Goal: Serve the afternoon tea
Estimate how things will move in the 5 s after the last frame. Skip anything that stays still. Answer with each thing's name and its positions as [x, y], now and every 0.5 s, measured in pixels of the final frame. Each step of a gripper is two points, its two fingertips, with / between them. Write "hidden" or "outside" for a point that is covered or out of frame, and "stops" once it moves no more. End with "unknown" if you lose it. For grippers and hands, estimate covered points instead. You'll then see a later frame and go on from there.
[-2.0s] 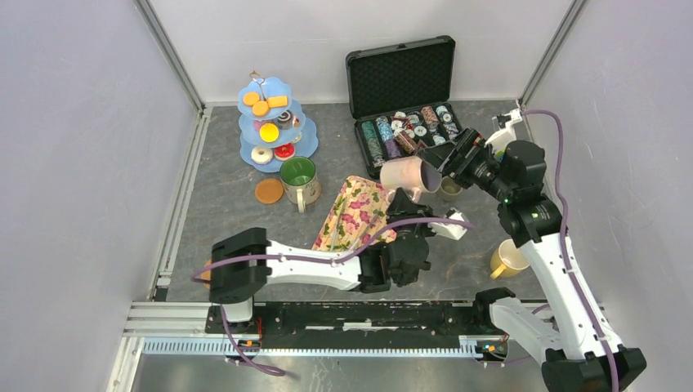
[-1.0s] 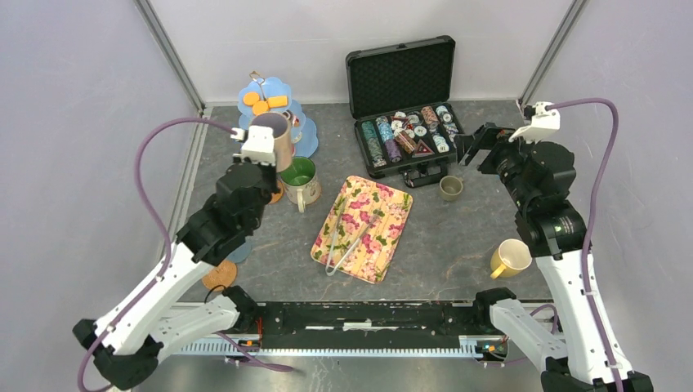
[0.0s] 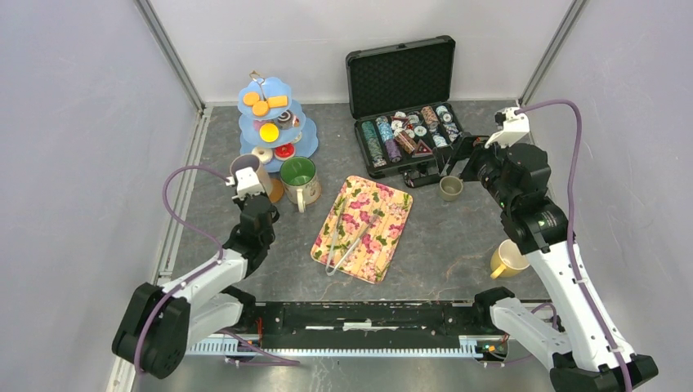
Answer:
pink mug: [249, 173] [260, 172] [260, 174] [263, 174] stops
orange woven coaster: hidden [220, 274] [220, 274] [220, 274] [220, 274] [220, 274] hidden [221, 272] [226, 268] [262, 255] [282, 255]
blue coaster: hidden hidden hidden hidden hidden hidden hidden [237, 247] [239, 243] [259, 230] hidden
robot's left gripper: [253, 190]/[259, 188] [262, 187]/[268, 186] [261, 191]/[267, 189] [264, 189]/[269, 187] [263, 190]/[269, 187] [253, 187]/[270, 180] [232, 214]/[257, 194] [208, 255]/[220, 227] [228, 256]/[233, 236] [264, 245]/[272, 226] [285, 243]/[294, 224]

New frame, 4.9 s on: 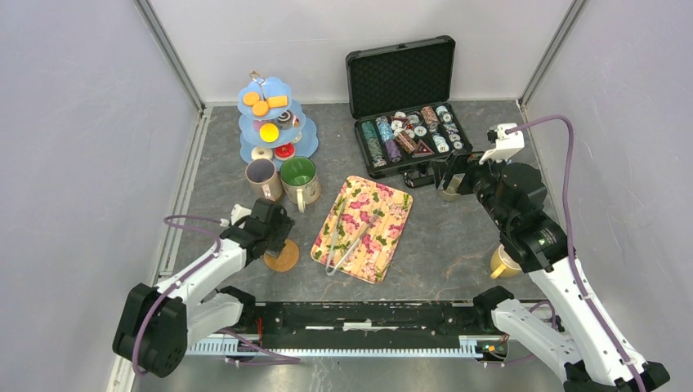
orange woven coaster: [281, 254] [283, 255] [284, 256] [284, 256] [284, 256] [284, 256] [284, 256] [284, 256] [285, 255] [292, 245] [304, 228]
robot's left gripper: [284, 243]/[293, 224] [278, 236]/[281, 230] [294, 221]/[294, 221] [263, 225]/[263, 225] [273, 222]/[274, 221] [289, 216]/[289, 216] [277, 222]/[277, 222] [269, 225]/[271, 222] [277, 254]/[277, 254] [288, 246]/[288, 246] [296, 230]/[296, 230]
robot's right gripper: [434, 160]/[468, 157] [431, 162]/[464, 158] [428, 165]/[460, 161] [426, 166]/[458, 161] [421, 169]/[453, 165] [422, 170]/[453, 166] [420, 171]/[452, 166] stops

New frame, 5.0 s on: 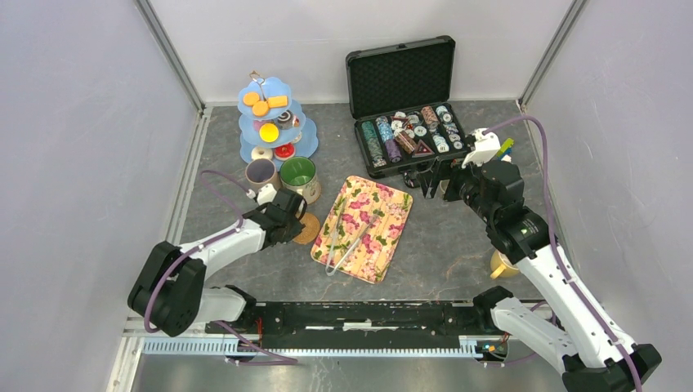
floral tray: [362, 228] [362, 228] [367, 228] [375, 228] stops
metal tongs: [346, 236] [346, 236] [350, 237] [359, 240] stops
yellow mug: [510, 259] [510, 259] [510, 259] [510, 259] [510, 259] hidden hidden [478, 222] [420, 182] hidden hidden
robot's left gripper: [296, 230]/[296, 230] [293, 232]/[301, 228] [302, 249]/[303, 249] [328, 250]/[330, 250] [319, 218]/[341, 219] [305, 192]/[330, 196] [306, 191]/[331, 196] [294, 181]/[321, 186] [249, 177]/[276, 178] [209, 185]/[238, 182] [199, 186]/[229, 183]
robot's right gripper: [419, 174]/[450, 170] [418, 177]/[449, 174] [423, 177]/[455, 175] [444, 182]/[480, 182] [477, 216]/[512, 228] [487, 245]/[512, 260] [497, 249]/[502, 252] [478, 205]/[479, 205] [363, 201]/[363, 200] [298, 226]/[298, 226] [286, 223]/[286, 222]

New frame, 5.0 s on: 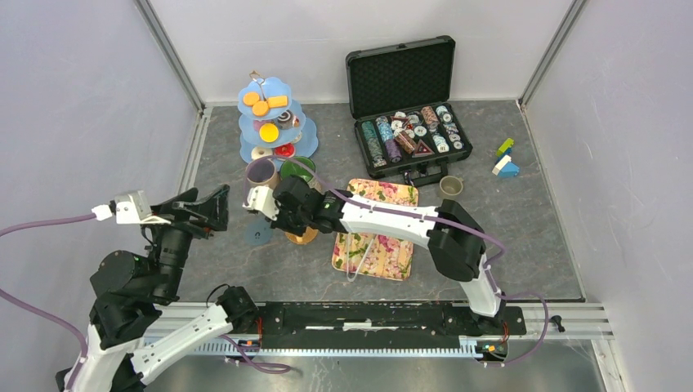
small olive cup: [450, 188] [450, 188] [450, 188] [450, 188] [450, 188] [450, 188] [450, 188] [450, 188] [450, 188] [445, 188] [418, 174]
robot's left gripper: [199, 186]/[228, 183] [193, 186]/[225, 183] [192, 185]/[226, 183] [191, 184]/[225, 181] [192, 177]/[228, 173] [224, 166]/[261, 166] [234, 164]/[271, 165] [251, 160]/[289, 165] [250, 161]/[287, 167] [250, 162]/[287, 167] [276, 162]/[312, 169]
robot's right gripper: [286, 223]/[286, 222] [289, 219]/[289, 219] [289, 221]/[290, 221] [281, 230]/[289, 206] [373, 159]/[404, 138] [455, 191]/[484, 198] [453, 184]/[472, 190] [447, 175]/[464, 164] [448, 181]/[454, 168] [447, 179]/[448, 178] [440, 167]/[440, 167]

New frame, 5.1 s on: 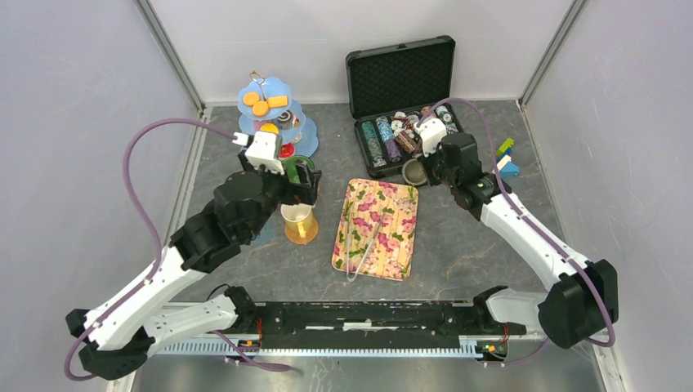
small olive cup: [415, 172] [393, 173] [388, 168] [387, 167] [387, 168] hidden [259, 197] [258, 217] [255, 219] [254, 224] [254, 227]
robot's left gripper: [285, 164]/[320, 171] [334, 177]/[364, 177] [356, 182]/[385, 181] [370, 174]/[388, 173] [375, 173]/[376, 173] [346, 180]/[348, 179] [248, 210]/[249, 210] [247, 220]/[248, 219] [251, 224]/[252, 223] [243, 227]/[244, 227] [245, 231]/[247, 230]
robot's right gripper: [427, 164]/[427, 164] [402, 168]/[402, 168] [400, 166]/[400, 166] [400, 166]/[400, 166] [400, 172]/[400, 172] [413, 161]/[443, 155] [421, 166]/[452, 159] stops

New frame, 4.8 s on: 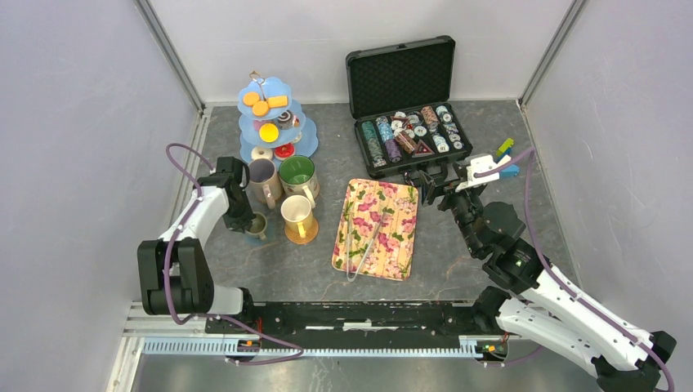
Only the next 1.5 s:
robot's left gripper: [246, 230]/[247, 230] [238, 234]/[250, 230] [228, 181]/[258, 171] [274, 122]/[303, 139]
robot's right gripper: [421, 170]/[452, 162] [422, 170]/[454, 162] [441, 168]/[482, 159] [486, 156]/[533, 153]

